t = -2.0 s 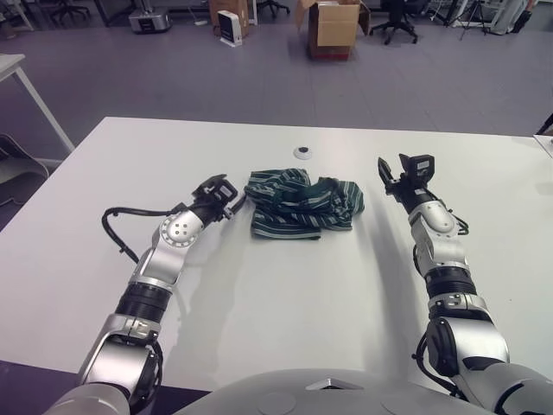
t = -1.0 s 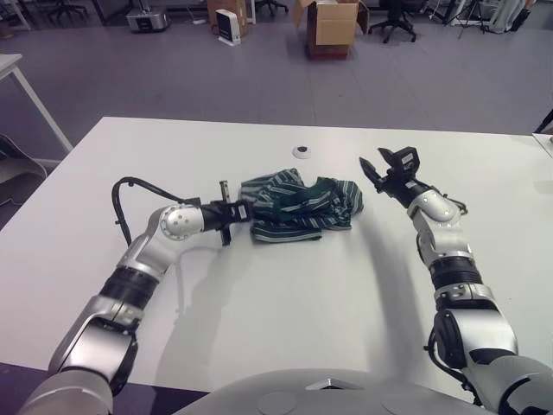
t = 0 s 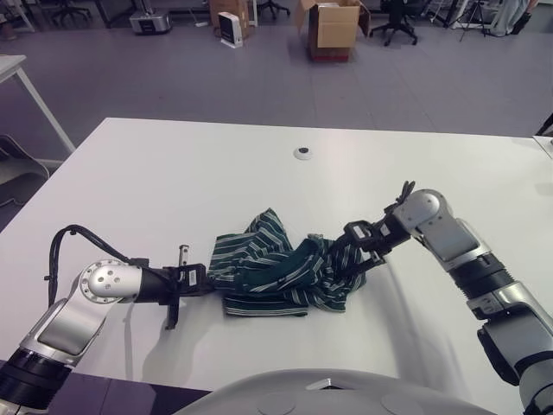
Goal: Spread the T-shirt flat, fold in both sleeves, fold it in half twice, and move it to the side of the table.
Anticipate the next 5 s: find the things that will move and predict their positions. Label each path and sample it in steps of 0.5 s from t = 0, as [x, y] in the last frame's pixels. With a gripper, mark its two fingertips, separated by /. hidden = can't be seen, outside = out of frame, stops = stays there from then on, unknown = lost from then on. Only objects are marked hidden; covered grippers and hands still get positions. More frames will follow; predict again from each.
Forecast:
green striped T-shirt: [283, 271] [280, 270] [278, 269] [279, 241] [289, 171] [299, 161] [301, 238] [302, 280] stops
left gripper: [221, 280]/[221, 285] [217, 272]/[217, 277] [213, 264]/[213, 269] [197, 220]/[197, 227] [142, 119]/[143, 131] [114, 89]/[116, 104] [174, 167]/[175, 178] [224, 191]/[226, 197] [221, 198]/[230, 208] [217, 214]/[232, 233] [188, 199]/[206, 215]
right gripper: [337, 277]/[327, 252] [325, 264]/[317, 247] [312, 252]/[308, 243] [345, 195]/[343, 188] [406, 119]/[404, 110] outside outside [363, 188]/[363, 182] [355, 184]/[356, 175] [348, 185]/[355, 171] [353, 204]/[358, 188]

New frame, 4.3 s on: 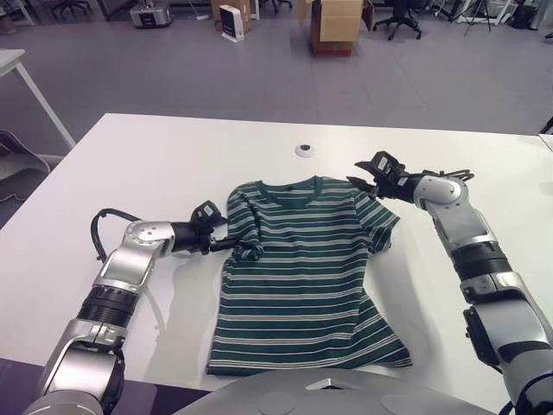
left gripper: [229, 220]/[242, 240] [200, 205]/[216, 222] [171, 190]/[191, 205] [156, 191]/[175, 201] [188, 242]/[193, 243] [187, 225]/[192, 227] [230, 216]/[235, 218] [228, 212]/[239, 217] [216, 235]/[226, 258] [213, 270]/[214, 317] [206, 277]/[193, 333]
right gripper: [347, 177]/[354, 164] [351, 196]/[357, 182] [355, 215]/[360, 199] [360, 225]/[364, 210] [363, 206]/[372, 198] [363, 200]/[373, 193] [370, 204]/[377, 200] [361, 201]/[365, 197] [332, 199]/[335, 195] [299, 207]/[302, 203] [347, 260]/[343, 241]

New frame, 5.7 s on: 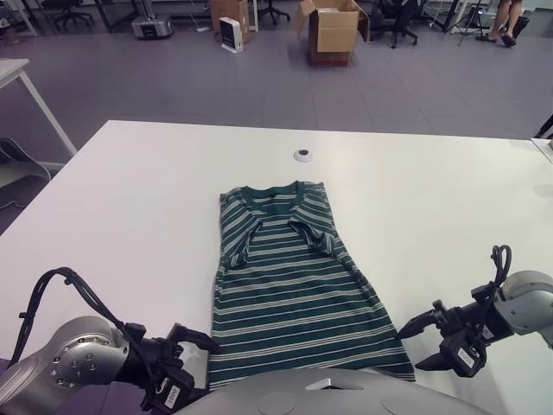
green striped T-shirt: [296, 282] [296, 282] [296, 282] [296, 282] [296, 284] [296, 284] [273, 235] [297, 239] [321, 243] [316, 245] [314, 246]
left gripper: [222, 350]/[210, 393] [228, 348]/[225, 369] [229, 341]/[228, 352] [226, 331]/[225, 342] [223, 324]/[222, 335] [204, 302]/[202, 316] [206, 195]/[208, 201] [181, 185]/[191, 188] [156, 175]/[174, 176] [218, 203]/[228, 220] [256, 233]/[258, 259]
right gripper: [415, 366]/[395, 338] [397, 364]/[393, 356] [415, 372]/[403, 354] [405, 376]/[396, 359] [408, 382]/[404, 377] [435, 295]/[432, 288] [349, 191]/[349, 186] [354, 217]/[353, 209] [359, 244]/[356, 232] [328, 228]/[329, 212] [329, 233]/[328, 214]

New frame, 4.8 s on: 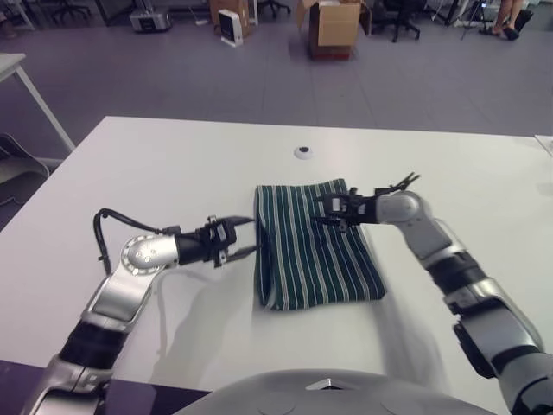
green striped T-shirt: [314, 246] [314, 246] [314, 246] [314, 247] [312, 247] [306, 254] [305, 266] [304, 270] [300, 266] [274, 254] [212, 227]
left gripper: [255, 220]/[260, 246] [257, 253]/[254, 279] [266, 277]/[256, 304] [289, 278]/[281, 301] [286, 291]/[284, 301] [282, 302]/[281, 310] [272, 281]/[272, 291] [270, 252]/[272, 264] [276, 235]/[281, 246] [255, 210]/[264, 220] [192, 174]/[207, 179]
right gripper: [310, 218]/[313, 200] [356, 256]/[350, 235] [391, 288]/[377, 263] [385, 293]/[371, 267] [380, 299]/[367, 276] [369, 299]/[362, 288] [373, 275]/[371, 268] [372, 253]/[371, 242] [360, 244]/[360, 227] [366, 222]/[372, 206] [398, 181]/[415, 174]

